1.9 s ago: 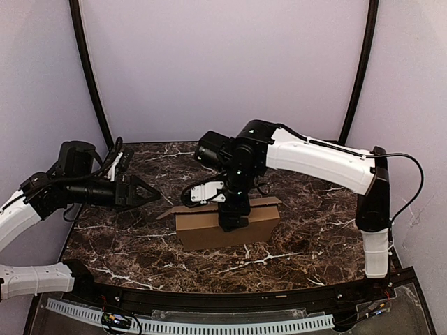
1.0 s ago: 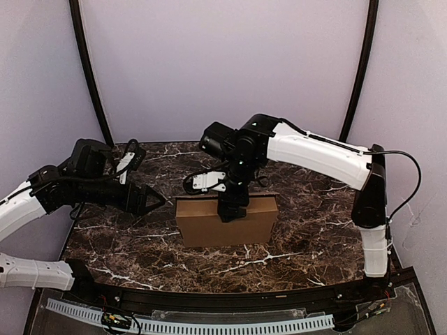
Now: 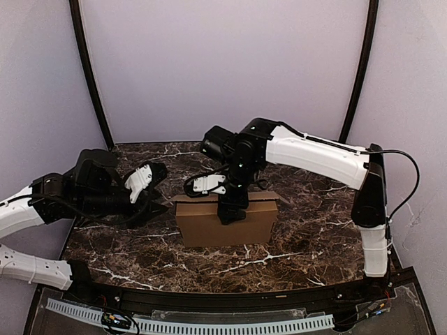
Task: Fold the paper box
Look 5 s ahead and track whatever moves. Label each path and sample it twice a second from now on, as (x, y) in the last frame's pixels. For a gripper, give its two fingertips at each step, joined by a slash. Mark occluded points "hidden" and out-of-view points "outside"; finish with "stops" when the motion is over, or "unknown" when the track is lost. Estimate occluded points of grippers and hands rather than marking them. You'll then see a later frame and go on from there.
brown cardboard box: (227, 220) (227, 220) (227, 219) (228, 218) (231, 221) (234, 219) (235, 221) (233, 226) (234, 226) stops
robot's left gripper: (160, 196)/(167, 209) (166, 199)/(171, 210) (167, 198)/(169, 202) (170, 199)/(170, 199) (171, 198)/(172, 199) (174, 197)/(174, 197) (176, 196)/(176, 196) (177, 195)/(177, 196) (180, 195)/(180, 196) (181, 196)/(181, 196) (183, 197)/(183, 197)
robot's right gripper: (225, 224)/(225, 198) (225, 223)/(225, 198) (225, 223)/(225, 197) (226, 215)/(228, 185) (230, 206)/(233, 174) (239, 184)/(249, 151) (263, 166)/(283, 135) (287, 191)/(303, 169) (293, 210)/(306, 193) (292, 211)/(298, 204) (295, 205)/(295, 205)

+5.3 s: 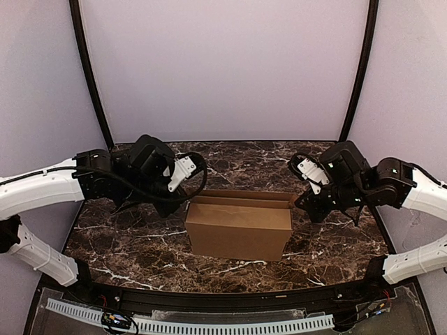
brown cardboard box: (239, 225) (239, 226) (237, 230) (235, 234) (238, 245) (237, 250) (236, 250) (235, 252) stops
robot's left gripper: (186, 196)/(186, 196) (186, 196)/(187, 196) (183, 191)/(195, 206) (169, 173)/(183, 188) (191, 175)/(201, 196) (218, 202)/(222, 218) (224, 213)/(227, 224) (222, 218)/(222, 218) stops
robot's right gripper: (296, 204)/(296, 204) (295, 203)/(295, 202) (292, 203)/(292, 203) (291, 205)/(292, 205) (287, 206)/(287, 206) (281, 207)/(281, 207) (279, 205)/(280, 204) (279, 206)/(280, 205) (278, 204)/(293, 190) (292, 240)/(292, 237) (281, 291)/(281, 291)

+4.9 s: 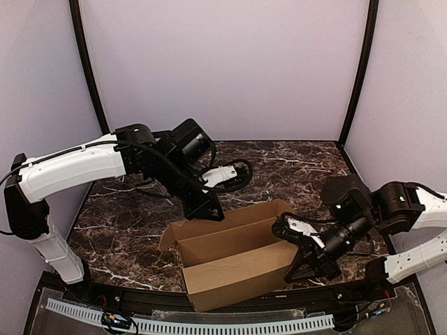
brown cardboard box: (235, 255) (234, 255) (232, 248) (228, 236) (227, 230) stops
robot's right gripper: (286, 281)/(286, 281) (266, 288)/(266, 288) (256, 257)/(256, 256) (244, 243)/(244, 243) (240, 231)/(241, 230) (244, 224)/(257, 213) (283, 210)/(300, 195) (287, 200)/(298, 188) (279, 201)/(288, 191) (279, 198)/(279, 197) (278, 198)/(278, 198)

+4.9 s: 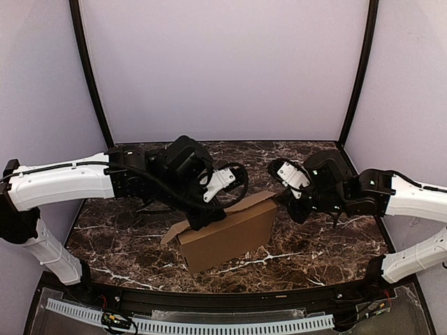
brown cardboard box: (226, 231) (224, 230) (226, 231) (228, 231) (229, 231) (230, 230) (230, 229) (233, 221) (236, 212) stops
robot's left gripper: (223, 216)/(224, 218) (216, 207)/(230, 230) (198, 192)/(217, 221) (153, 214)/(169, 238) (162, 235)/(176, 259) (179, 237)/(191, 263) (188, 235)/(200, 260) (192, 234)/(200, 248) (191, 222)/(198, 240) (187, 218)/(194, 238) (186, 219)/(193, 238)
robot's right gripper: (278, 198)/(278, 198) (277, 200)/(277, 199) (279, 198)/(279, 198) (280, 197)/(280, 197) (281, 197)/(281, 197) (281, 197)/(282, 196) (283, 196)/(283, 195) (284, 191)/(284, 191) (289, 180)/(290, 180) (291, 178)/(291, 178) (288, 182)/(289, 181)

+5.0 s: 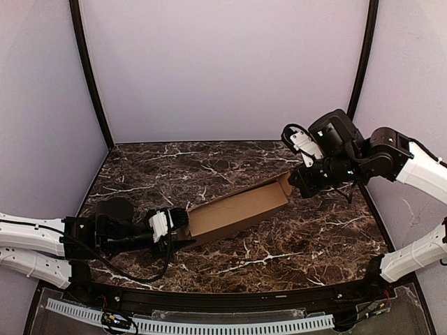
brown cardboard box: (236, 211) (235, 211) (229, 216) (230, 218) (229, 216) (227, 226) (225, 236) (224, 244) (224, 245) (224, 246) (227, 243)
robot's left gripper: (186, 219)/(193, 238) (185, 219)/(192, 238) (181, 223)/(188, 242) (184, 225)/(191, 243) (181, 225)/(187, 244) (172, 232)/(174, 253) (173, 244)/(171, 265) (170, 245)/(167, 266) (170, 246)/(167, 267) (170, 245)/(167, 266) (170, 236)/(168, 262)
robot's right gripper: (288, 182)/(289, 181) (286, 184)/(286, 184) (282, 188)/(282, 188) (280, 189)/(286, 185) (286, 192)/(300, 174) (295, 236)/(297, 201) (286, 242)/(282, 203) (294, 256)/(281, 216) (293, 250)/(282, 219) (293, 247)/(284, 221) (291, 242)/(284, 217)

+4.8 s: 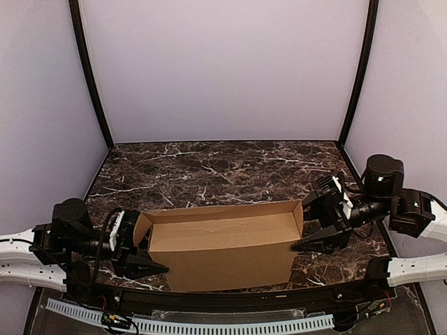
brown cardboard box: (224, 246) (233, 236) (235, 232) (235, 232) (235, 232) (235, 232) (236, 231) (235, 229) stops
robot's left gripper: (170, 244)/(167, 265) (159, 221)/(164, 248) (146, 208)/(152, 221) (158, 209)/(162, 216) (158, 207)/(164, 215) (167, 217)/(168, 218) (170, 216)/(170, 216) (173, 211)/(174, 211) stops
robot's right gripper: (292, 246)/(284, 220) (288, 239)/(285, 215) (284, 234)/(284, 212) (283, 235)/(283, 213) (283, 235)/(283, 213) (284, 235)/(283, 212) (284, 235)/(284, 212) (283, 235)/(284, 212) (280, 239)/(282, 215) (278, 240)/(280, 216) (276, 240)/(278, 217)

